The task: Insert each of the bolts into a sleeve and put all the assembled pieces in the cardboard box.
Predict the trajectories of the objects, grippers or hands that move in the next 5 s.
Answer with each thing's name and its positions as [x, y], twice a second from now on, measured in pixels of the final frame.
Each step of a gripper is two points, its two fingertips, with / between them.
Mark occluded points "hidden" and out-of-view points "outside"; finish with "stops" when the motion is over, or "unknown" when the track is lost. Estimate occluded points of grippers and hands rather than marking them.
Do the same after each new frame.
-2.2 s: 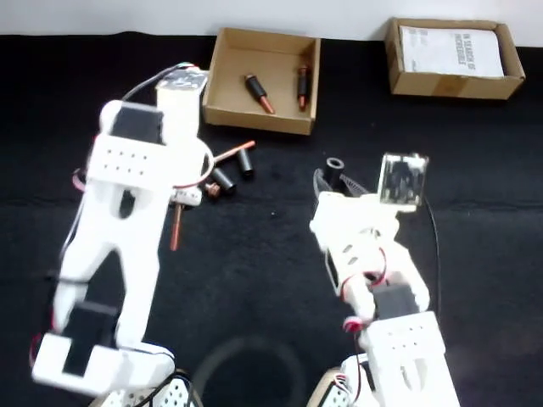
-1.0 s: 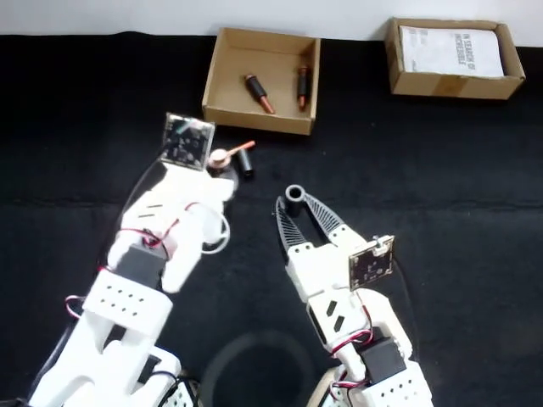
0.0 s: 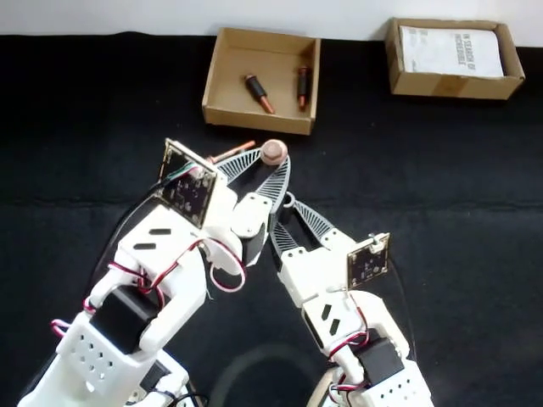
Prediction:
copper bolt: [273, 158] [281, 167] [281, 175] [284, 184] [282, 201] [286, 161] [294, 106] [294, 71] [288, 73] [289, 83] hidden
black sleeve: [286, 207] hidden hidden hidden [281, 209] [286, 166] [294, 112] [294, 73] [288, 65] hidden hidden
left gripper: [262, 150]/[286, 158] [270, 161]/[294, 170] [270, 168]/[293, 177] [275, 178]/[296, 186] [249, 192]/[292, 211] [212, 214]/[249, 227] [176, 238]/[197, 241] [151, 251]/[162, 248] [144, 256]/[154, 253] [133, 263]/[143, 260] [120, 256]/[130, 253]
right gripper: [274, 204]/[295, 201] [274, 203]/[295, 199] [274, 203]/[295, 200] [273, 204]/[296, 200] [268, 205]/[293, 201] [273, 162]/[298, 159] [279, 109]/[305, 107] [281, 74]/[305, 72] [278, 77]/[299, 73] [276, 92]/[294, 82] [267, 99]/[281, 85]

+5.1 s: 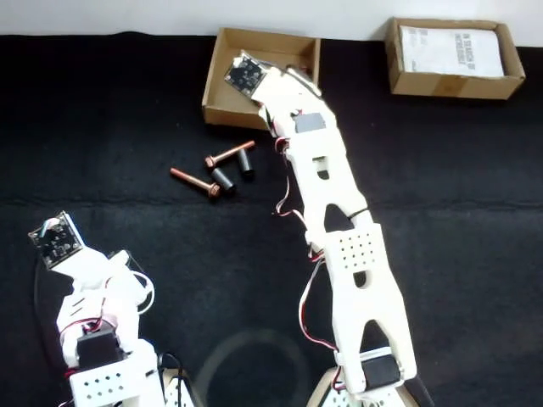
black sleeve: [245, 163] [245, 163] [245, 163] hidden hidden hidden hidden [341, 39] [401, 165] [428, 208] [443, 223]
left gripper: [118, 255]/[127, 252] [118, 255]/[127, 252] [118, 255]/[127, 252] [118, 255]/[127, 252] [118, 255]/[127, 252] [117, 254]/[127, 251] [116, 252]/[126, 250] [118, 259]/[128, 255] [105, 247]/[115, 245] [114, 221]/[126, 225] [130, 193]/[143, 203]
right gripper: [265, 101]/[278, 86] [254, 125]/[274, 112] [243, 149]/[269, 138] [238, 162]/[263, 154] [237, 166]/[255, 160] [255, 138]/[274, 131] [277, 102]/[299, 94] [312, 48]/[344, 36] [378, 154]/[415, 145] [408, 194]/[443, 191] [428, 208]/[459, 210]

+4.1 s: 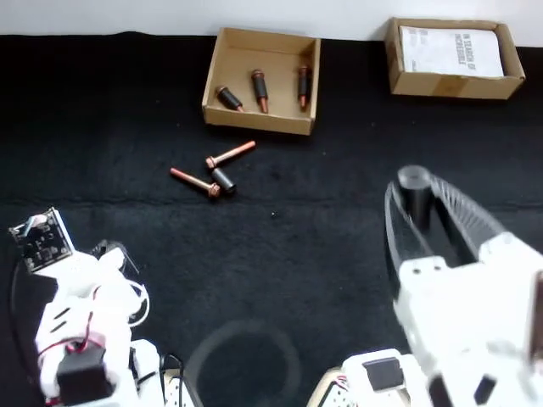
black sleeve: [416, 196] [431, 211] [446, 226] [456, 232] [459, 233] [460, 229] [459, 224] [459, 223] [456, 224] [425, 219] [386, 213]
left gripper: [101, 243]/[112, 242] [117, 215]/[129, 221] [133, 188]/[146, 199] [163, 169]/[168, 190] [189, 167]/[187, 192] [201, 172]/[197, 195] [202, 175]/[199, 194] [203, 177]/[199, 192] [204, 181]/[202, 192] [215, 181]/[216, 190] [228, 179]/[233, 188]
right gripper: [393, 184]/[430, 176] [412, 197]/[446, 195] [432, 210]/[462, 214] [444, 216]/[472, 223] [447, 216]/[476, 224] [447, 213]/[476, 221] [447, 207]/[475, 215] [447, 207]/[475, 215] [445, 208]/[472, 216] [412, 205]/[438, 210] [372, 200]/[397, 202]

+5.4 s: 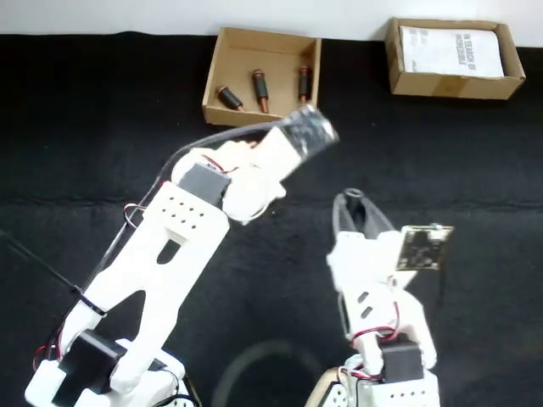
copper bolt: hidden hidden [252, 124] [273, 123] [300, 122] [327, 121] [323, 153] [317, 174] [328, 178] [338, 174] [340, 111]
black sleeve: [355, 208] [317, 210] [313, 191] [314, 186] [314, 186] [314, 186] hidden [316, 187] [327, 183] [338, 176] [340, 113]
left gripper: [238, 177]/[247, 187] [210, 131]/[222, 139] [235, 119]/[255, 122] [264, 118]/[285, 121] [290, 117]/[312, 123] [316, 115]/[339, 124] [314, 144]/[337, 158] [290, 168]/[327, 190] [215, 185]/[281, 226] [122, 197]/[195, 209] [135, 203]/[163, 203]
right gripper: [340, 196]/[364, 196] [304, 202]/[327, 199] [300, 185]/[324, 180] [302, 180]/[326, 175] [303, 180]/[327, 175] [304, 181]/[328, 175] [303, 181]/[328, 175] [304, 180]/[329, 176] [314, 174]/[341, 171] [321, 169]/[347, 160] [322, 106]/[352, 95]

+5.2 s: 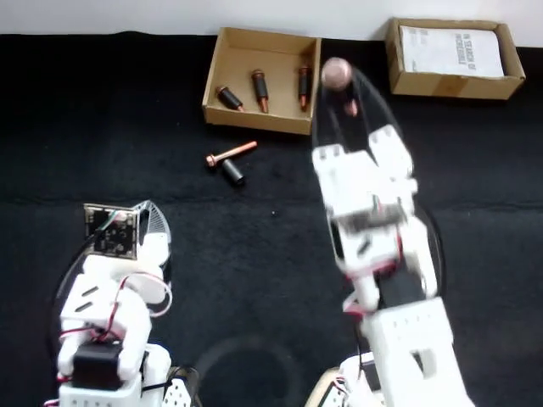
copper bolt: [341, 86] [323, 44] hidden hidden hidden hidden [290, 71] stops
black sleeve: [341, 87] [322, 42] hidden hidden hidden hidden [290, 82] stops
left gripper: [140, 206]/[150, 201] [132, 205]/[142, 202] [127, 215]/[137, 214] [130, 226]/[140, 225] stops
right gripper: [322, 81]/[354, 69] [292, 42]/[317, 31] [272, 63]/[290, 50] [267, 80]/[278, 61] [264, 82]/[270, 25] [262, 103]/[280, 56] [260, 125]/[288, 105] [250, 143]/[279, 131] [233, 160]/[260, 148] [223, 174]/[248, 162] [225, 176]/[243, 167]

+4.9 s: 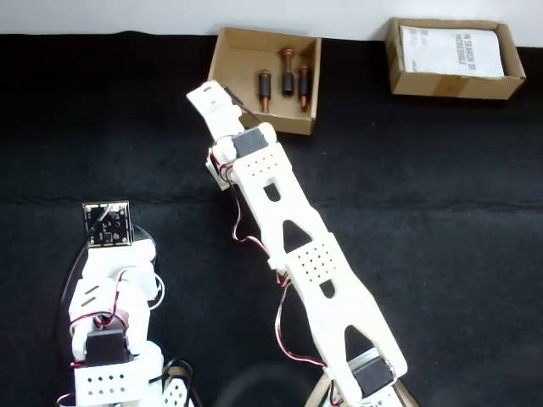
copper bolt: hidden [231, 154] [231, 154] [231, 154] [231, 154] [231, 154] [231, 154] [230, 149] [223, 129] [215, 128] [215, 128]
black sleeve: hidden hidden hidden [393, 120] [417, 227] [445, 282] [440, 287] [440, 287] [440, 289] [433, 290] [432, 289]
left gripper: [126, 226]/[137, 226] [126, 226]/[137, 226] [125, 233]/[135, 232] [123, 244]/[133, 242] [126, 240]/[137, 239] [155, 200]/[179, 201] [198, 159]/[210, 183] [215, 147]/[219, 158] [207, 121]/[207, 132] [206, 116]/[201, 126] [206, 116]/[202, 126]
right gripper: [224, 176]/[243, 167] [248, 150]/[265, 142] [295, 129]/[319, 121] [349, 122]/[381, 115] [396, 220]/[429, 218] [429, 270]/[458, 276] [425, 275]/[453, 281] [426, 275]/[454, 281] [427, 278]/[454, 284] [420, 282]/[446, 287] [418, 282]/[445, 287]

